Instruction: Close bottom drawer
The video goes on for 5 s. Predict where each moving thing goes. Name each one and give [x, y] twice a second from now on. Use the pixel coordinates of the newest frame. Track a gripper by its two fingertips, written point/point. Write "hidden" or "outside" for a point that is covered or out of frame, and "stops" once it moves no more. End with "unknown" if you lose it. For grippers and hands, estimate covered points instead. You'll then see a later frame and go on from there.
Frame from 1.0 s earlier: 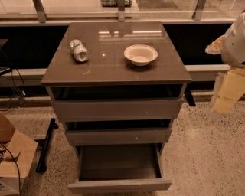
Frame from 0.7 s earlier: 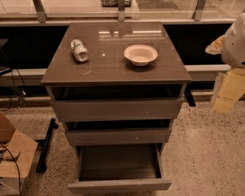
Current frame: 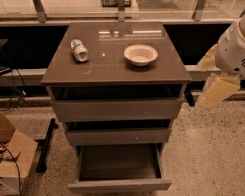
robot gripper: [198, 68]/[198, 106] [179, 99]/[179, 110] [167, 116]/[168, 121] [159, 127]/[160, 131] [157, 136]/[158, 140] [155, 146]/[156, 150] [154, 156]/[155, 160] [152, 163]/[153, 167] [147, 165]/[148, 169] [144, 175]/[145, 179] [143, 181]/[144, 185]

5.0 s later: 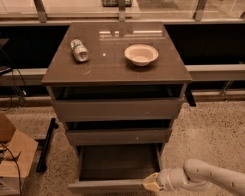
grey drawer: [120, 168] [120, 168] [120, 168] [120, 168] [120, 168] [120, 166] [120, 163] [119, 159] [119, 155] [119, 151] [119, 148]
robot gripper: [143, 181]/[144, 185] [142, 183]/[144, 187] [141, 183]/[142, 187] [140, 185]/[141, 188] [140, 186]/[142, 190] [141, 186]/[142, 189] [139, 182]/[140, 185] [137, 177]/[138, 181] [134, 170]/[135, 173] [133, 165]/[134, 168] [132, 162]/[133, 165]

